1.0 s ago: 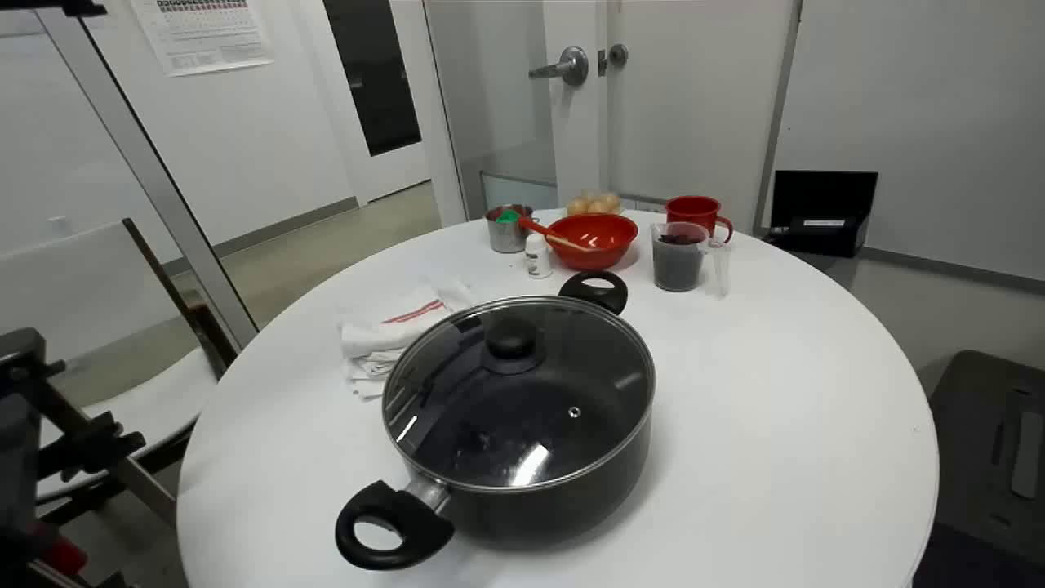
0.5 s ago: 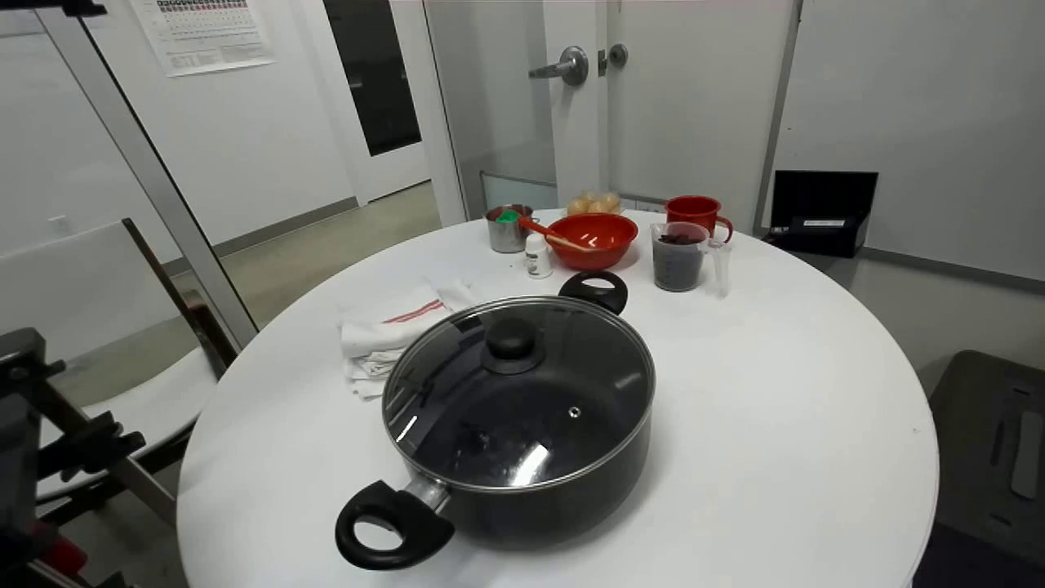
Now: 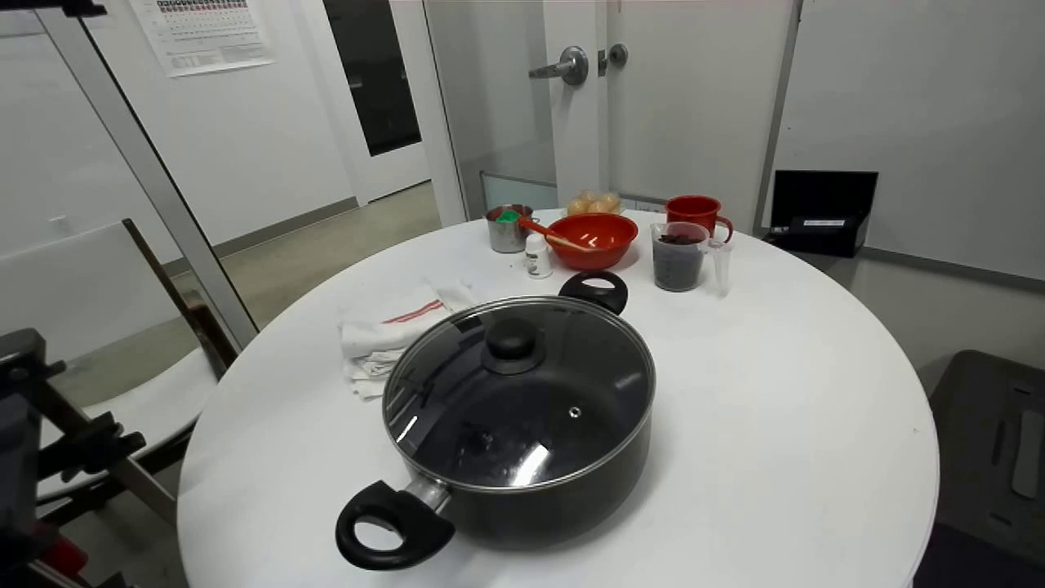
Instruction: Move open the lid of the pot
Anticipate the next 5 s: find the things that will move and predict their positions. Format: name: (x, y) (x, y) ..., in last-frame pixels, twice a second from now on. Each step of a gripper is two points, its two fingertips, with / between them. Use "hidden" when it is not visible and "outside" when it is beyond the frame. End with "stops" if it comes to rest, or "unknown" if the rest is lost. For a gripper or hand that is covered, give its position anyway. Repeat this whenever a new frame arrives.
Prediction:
glass lid with black knob: (519, 389) (519, 389) (519, 389) (519, 389) (519, 389) (519, 389) (519, 389) (519, 388) (523, 382) (525, 357) (490, 289)
gripper: outside outside (346, 45)/(305, 40) (442, 188)/(407, 157) (495, 290)/(470, 247) (510, 350)/(491, 298) (522, 371)/(502, 319) (521, 365)/(510, 334) (524, 362)/(514, 333) (527, 330)/(516, 303) (494, 256)/(479, 237)

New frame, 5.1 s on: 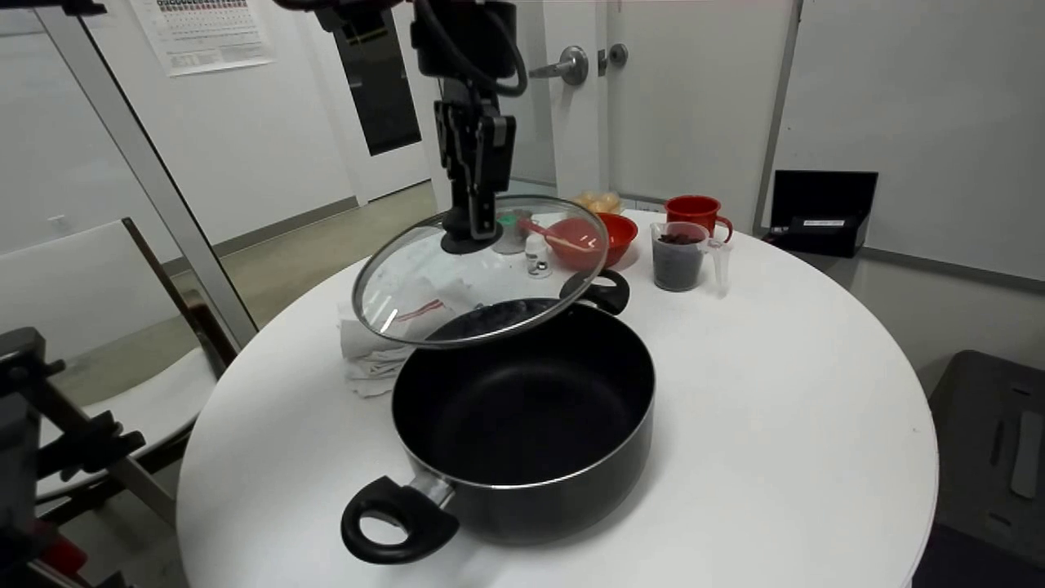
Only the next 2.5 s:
glass lid with black knob: (480, 271) (426, 236) (404, 229) (415, 249) (427, 274) (439, 300)
gripper: (484, 238)/(467, 223) (433, 199)/(411, 196) (414, 189)/(389, 189) (429, 225)/(402, 223) (448, 263)/(421, 260) (458, 290)/(432, 286)

